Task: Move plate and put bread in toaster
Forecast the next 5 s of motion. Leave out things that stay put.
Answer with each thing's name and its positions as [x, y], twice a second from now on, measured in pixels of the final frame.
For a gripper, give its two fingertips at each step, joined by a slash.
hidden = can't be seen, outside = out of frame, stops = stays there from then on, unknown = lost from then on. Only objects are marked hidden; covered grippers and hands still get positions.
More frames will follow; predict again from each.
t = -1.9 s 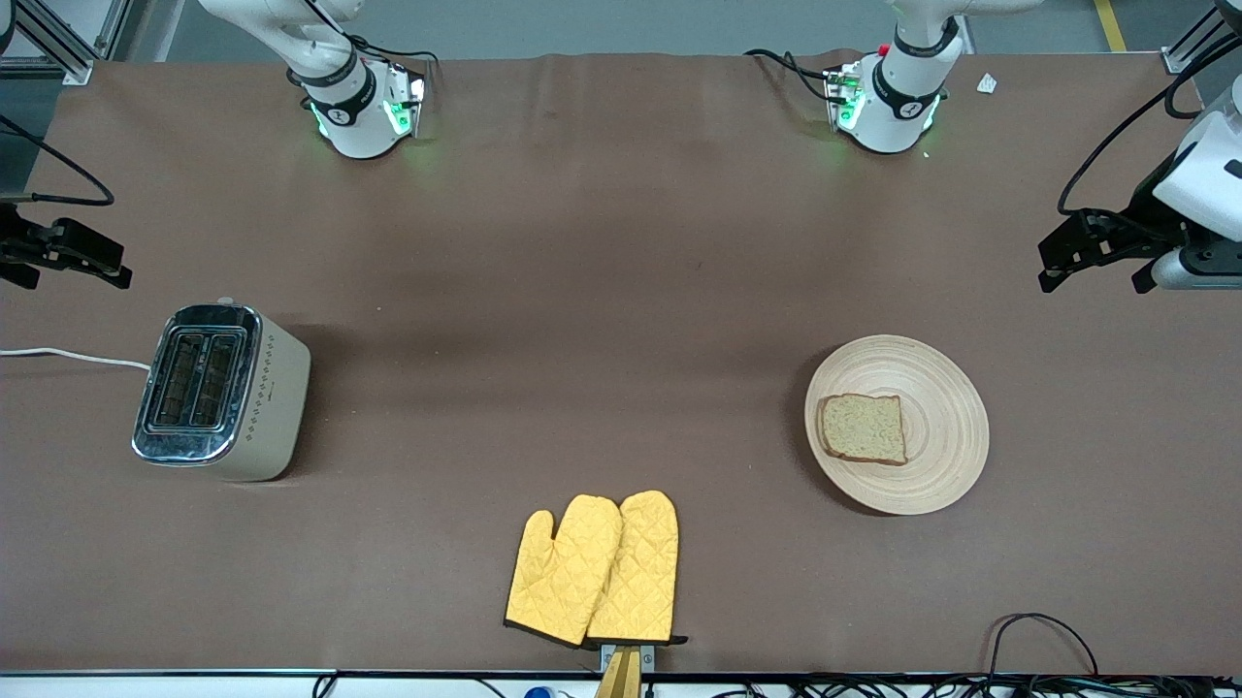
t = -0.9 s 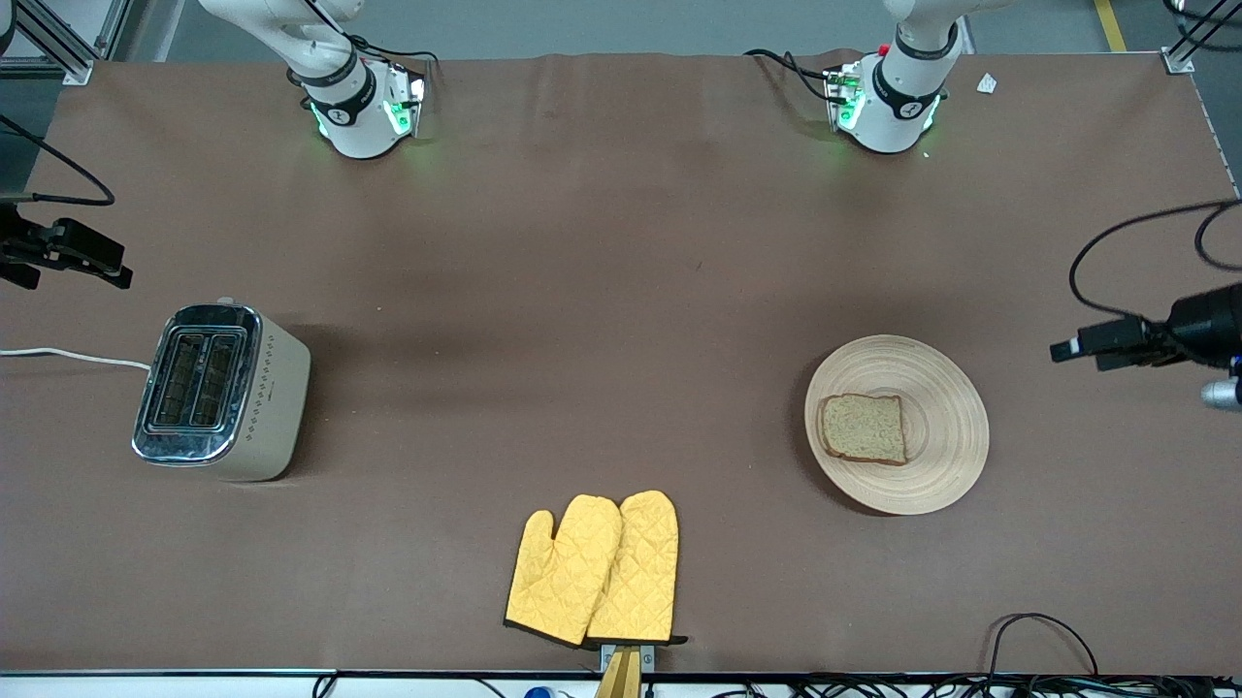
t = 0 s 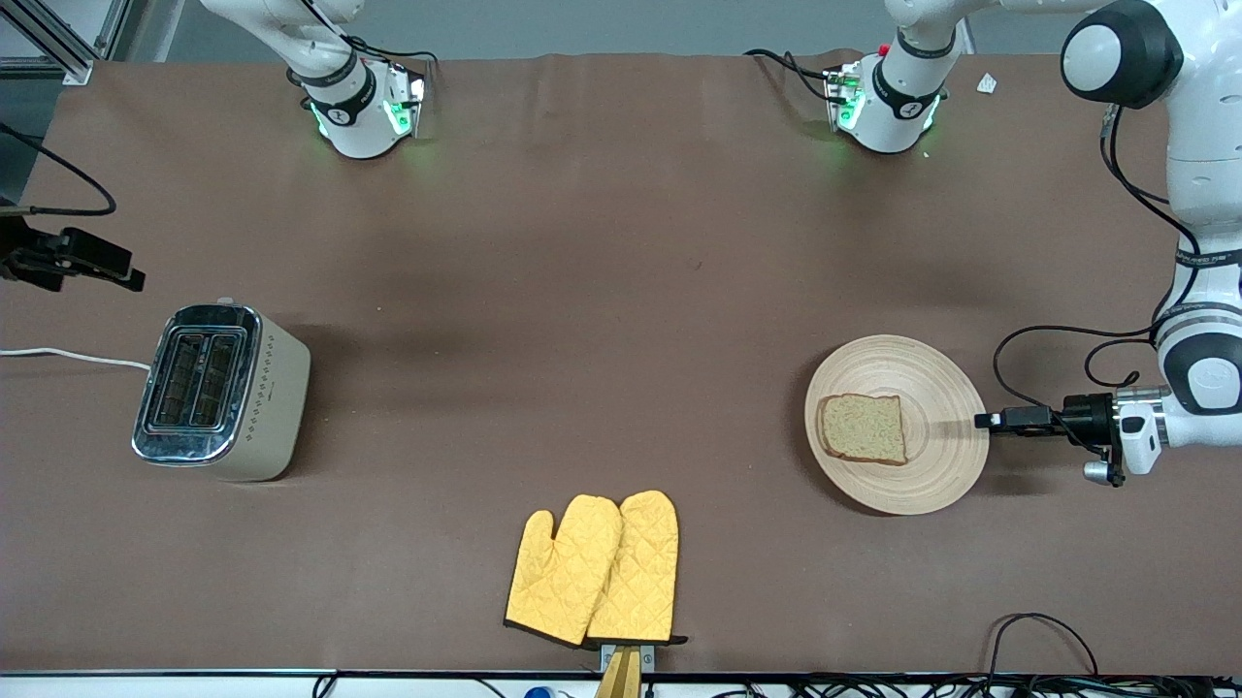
round wooden plate: [897, 425] [897, 425] [844, 429] [682, 430] [563, 404] [510, 389] stops
slice of bread: [862, 429] [862, 429] [808, 430] [645, 432] [529, 407] [479, 392] stops
robot's left gripper: [977, 422]/[990, 429] [955, 426]/[960, 430] [926, 440]/[927, 442] [755, 450]/[758, 451] [594, 406]/[597, 407] [567, 399]/[570, 401] [567, 413]/[582, 415] [652, 435]/[684, 442] [773, 444]/[810, 459] [892, 433]/[952, 463] [990, 348]/[1072, 376]
robot's right gripper: [62, 284]/[138, 284] [129, 314]/[192, 313] [243, 361]/[299, 359] [293, 378]/[346, 379] [340, 405]/[390, 411] [359, 402]/[405, 413] [398, 375]/[441, 387] [426, 364]/[448, 371] [429, 363]/[451, 370] stops

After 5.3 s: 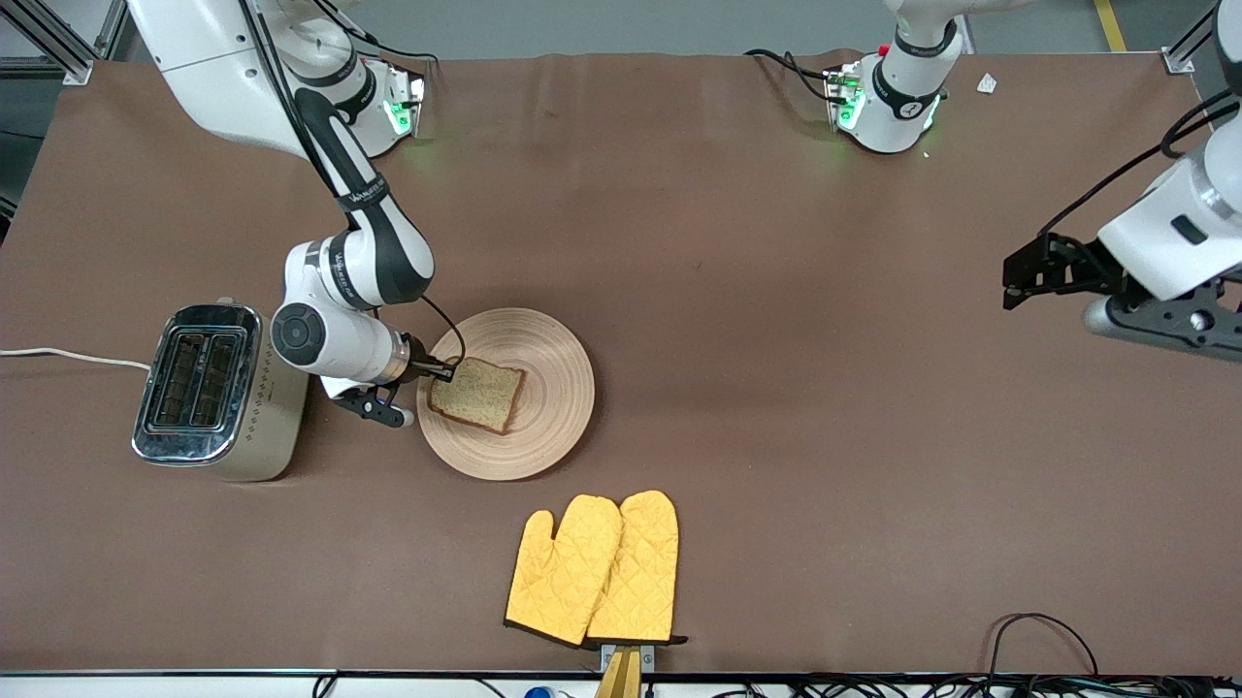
slice of bread: [475, 396] [442, 397] [315, 396] [223, 391] [202, 388] stops
robot's left gripper: [1009, 302]/[1098, 320] [1006, 275]/[1094, 274] [991, 262]/[1073, 255] [979, 260]/[1057, 256] [1001, 265]/[1079, 260] [1031, 277]/[1112, 277] stops
robot's right gripper: [442, 368]/[443, 369] [410, 372]/[411, 372] [275, 357]/[276, 358] [178, 348]/[179, 348] [132, 343]/[134, 343] [149, 329]/[151, 330] [169, 313]/[170, 313] [157, 341]/[158, 341] [143, 366]/[174, 373] [101, 328]/[171, 360] [55, 268]/[127, 290]

